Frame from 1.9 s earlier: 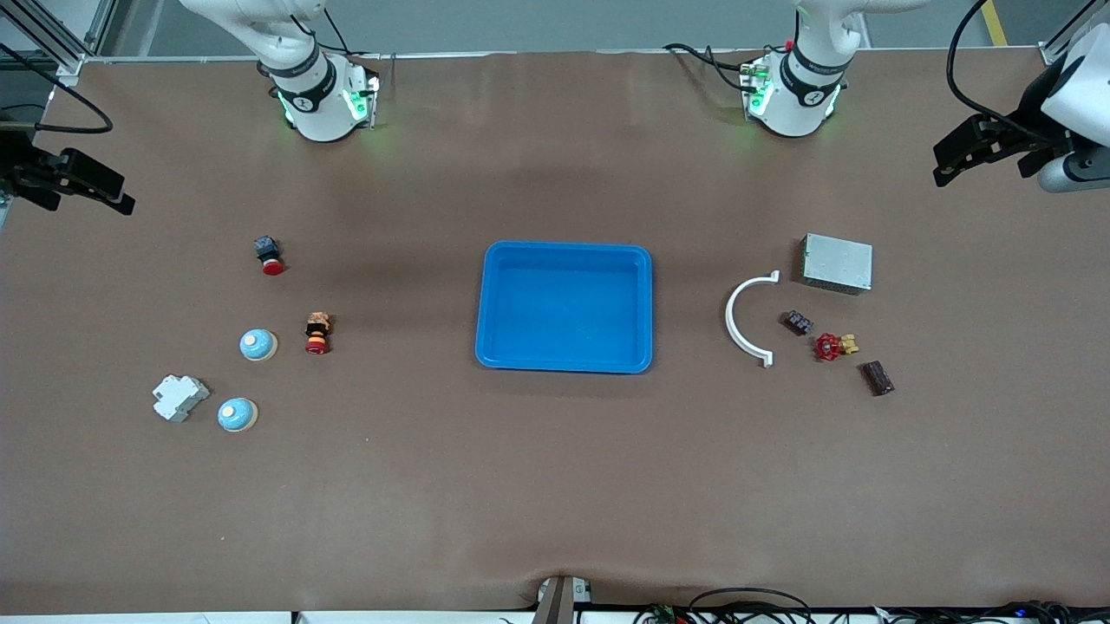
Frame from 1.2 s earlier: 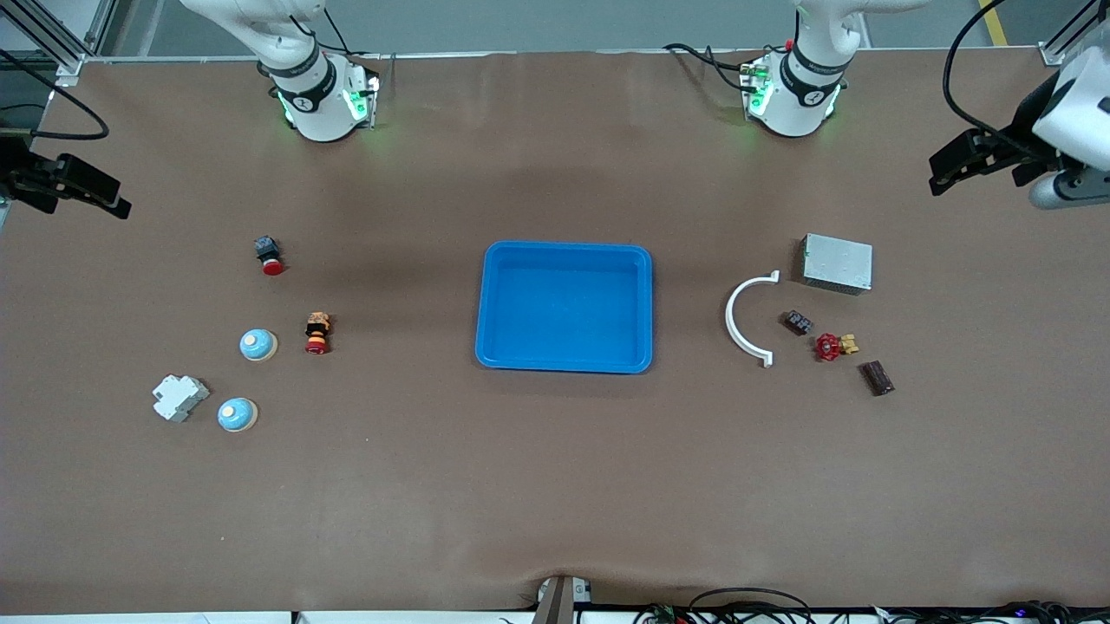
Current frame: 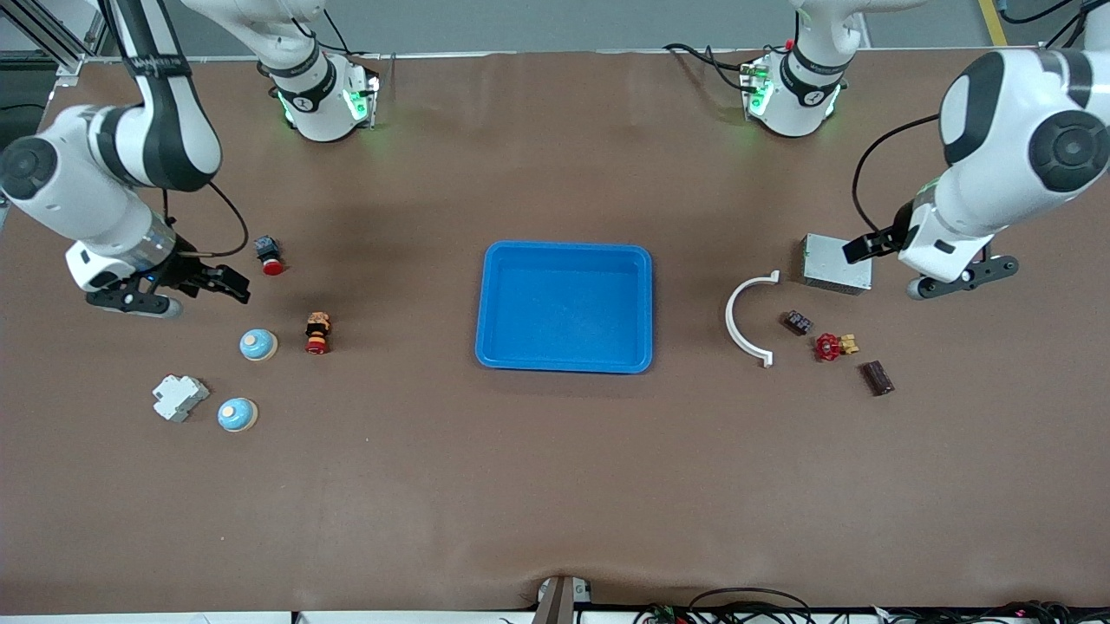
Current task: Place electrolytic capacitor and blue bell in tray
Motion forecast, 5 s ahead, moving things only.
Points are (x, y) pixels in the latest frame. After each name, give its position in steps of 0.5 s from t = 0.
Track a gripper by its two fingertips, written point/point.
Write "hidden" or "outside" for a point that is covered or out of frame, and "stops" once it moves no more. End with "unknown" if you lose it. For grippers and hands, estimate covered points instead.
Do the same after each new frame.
light blue bell: (258, 345) (258, 345) (258, 345) (258, 345) (258, 345) (257, 342) (263, 314) (309, 280) (393, 252) (473, 229) (504, 251)
robot's left gripper: (853, 258)/(907, 242) (824, 281)/(865, 255) (806, 303)/(842, 275) (798, 312)/(830, 283) (790, 310)/(823, 281) (786, 318)/(817, 290) (787, 329)/(812, 302) (788, 326)/(799, 313) (795, 330)/(804, 319) (788, 325)/(797, 312) (779, 329)/(788, 316)
robot's right gripper: (197, 293)/(244, 299) (228, 320)/(272, 325) (241, 340)/(283, 344) (231, 346)/(273, 350) (232, 345)/(274, 349) (241, 347)/(269, 350) (233, 315)/(264, 320) (304, 266)/(336, 278) (404, 227)/(432, 244) (460, 220)/(484, 238) (492, 241)/(514, 261)

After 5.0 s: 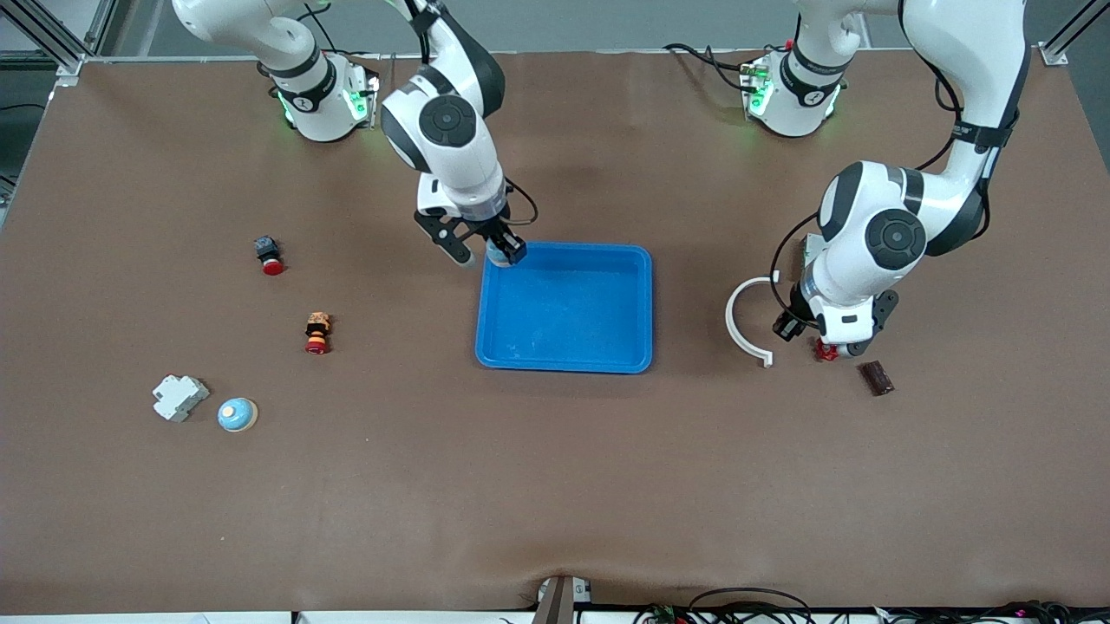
light blue bell: (503, 250) (519, 265) (530, 274) stops
small black electrolytic capacitor: (787, 326) (775, 329) (746, 330) (706, 336) (675, 342) (658, 343) (634, 329) (623, 314) (611, 299) stops
robot's left gripper: (779, 329)/(788, 315) (767, 333)/(776, 319) (737, 331)/(747, 318) (693, 331)/(702, 318) (673, 341)/(681, 327) (661, 344)/(669, 330) (630, 328)/(638, 314) (602, 300)/(609, 287) (610, 302)/(622, 274) (683, 317)/(702, 271) (777, 337)/(811, 298)
robot's right gripper: (490, 238)/(512, 258) (504, 255)/(525, 275) (517, 264)/(536, 285) (522, 267)/(540, 288) (525, 267)/(543, 290) (516, 264)/(542, 294) (461, 271)/(498, 299) (343, 309)/(389, 330) (250, 329)/(299, 342) (204, 348)/(253, 356) (203, 370)/(250, 377)

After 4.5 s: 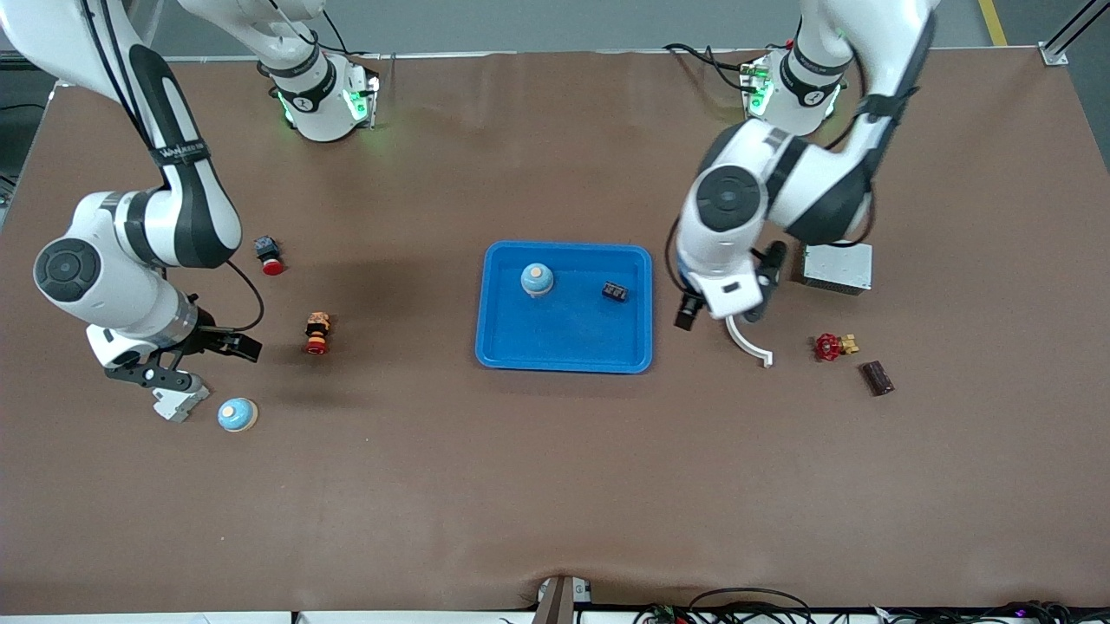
light blue bell: (238, 414) (238, 414) (238, 414) (238, 415) (239, 415) (240, 416) (270, 405) (330, 381) (423, 351) (488, 327) (516, 320)
dark brown electrolytic capacitor: (878, 378) (878, 378) (878, 378) (878, 378) (878, 377) (879, 376) (877, 378) (873, 383) (842, 372) (797, 363) (741, 353)
robot's left gripper: (689, 318)/(709, 272) (782, 338)/(816, 300) (840, 359)/(883, 333) (855, 373)/(897, 353) (849, 372)/(890, 355) (864, 373)/(903, 359) (871, 380)/(897, 370) (869, 386)/(885, 380) (841, 378)/(858, 371) (785, 367)/(800, 359) (734, 357)/(748, 347)
robot's right gripper: (205, 349)/(253, 358) (202, 372)/(249, 379) (193, 392)/(239, 398) (197, 410)/(242, 417) (211, 412)/(254, 419) (218, 412)/(257, 419) (234, 411)/(263, 415) (309, 377)/(338, 391) (409, 339)/(435, 359) (477, 312)/(498, 335) (507, 307)/(526, 329)

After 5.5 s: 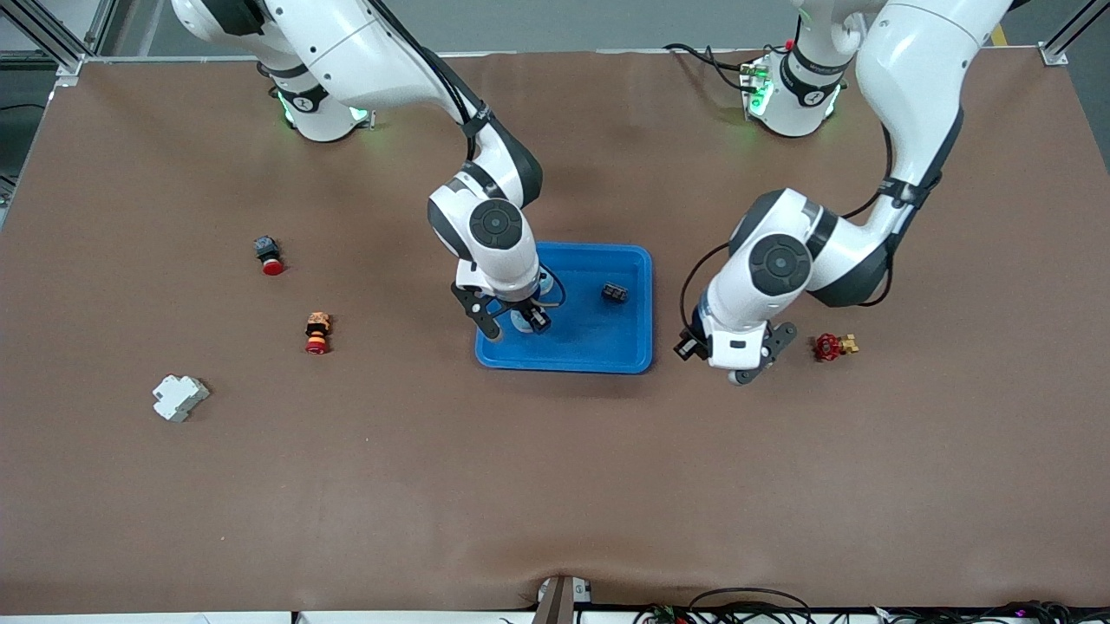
dark brown electrolytic capacitor: (690, 347) (662, 335) (644, 338) (626, 341) (616, 344) (609, 338) (607, 336) stops
robot's left gripper: (686, 348)/(698, 336) (659, 337)/(670, 324) (626, 334)/(637, 321) (622, 340)/(633, 326) (617, 343)/(627, 330) (606, 333)/(615, 320) (600, 341)/(618, 315) (597, 367)/(623, 328) (653, 379)/(687, 341) (746, 364)/(795, 333) (836, 325)/(900, 302)
robot's right gripper: (517, 303)/(536, 325) (520, 306)/(538, 329) (523, 312)/(540, 334) (522, 312)/(541, 336) (517, 308)/(543, 340) (470, 309)/(506, 340) (347, 335)/(398, 352) (206, 344)/(266, 347) (101, 301)/(169, 306) (92, 269)/(160, 274) (60, 252)/(131, 256)

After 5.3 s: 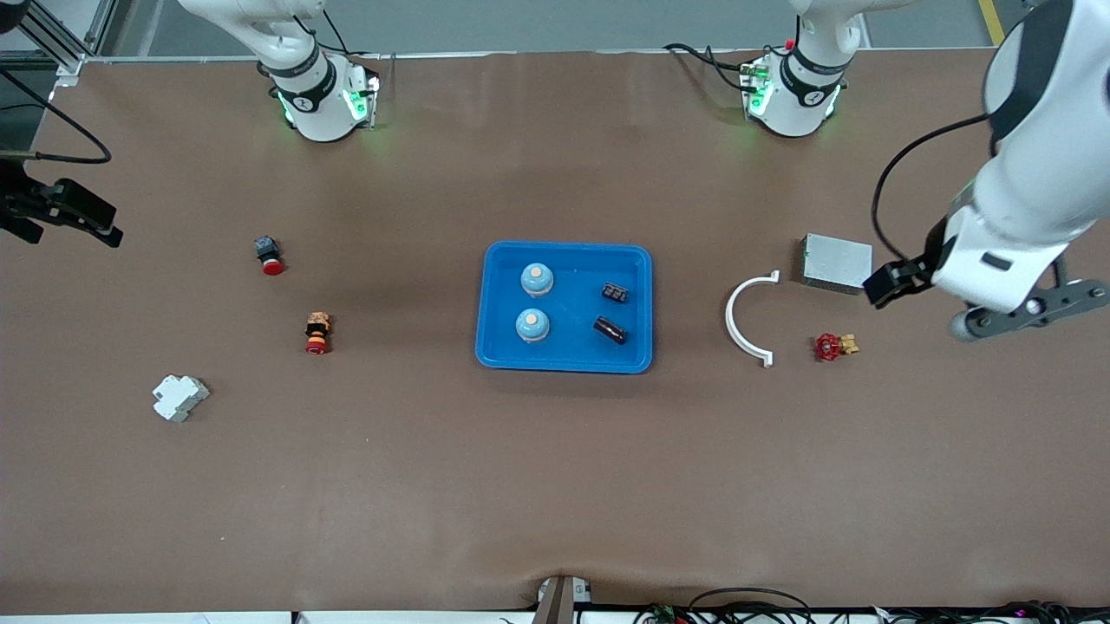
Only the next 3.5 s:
robot's left gripper: (879, 301)/(949, 282) (933, 234)/(1007, 226) (932, 218)/(1006, 216) (930, 216)/(1004, 214) (934, 204)/(1010, 202) (939, 204)/(1013, 196) (935, 199)/(1009, 192) (944, 195)/(1020, 188)
robot's right gripper: (45, 238)/(118, 241) (33, 235)/(105, 237) (19, 231)/(93, 232) (20, 231)/(95, 231) (11, 198)/(90, 200) (16, 192)/(94, 195) stops

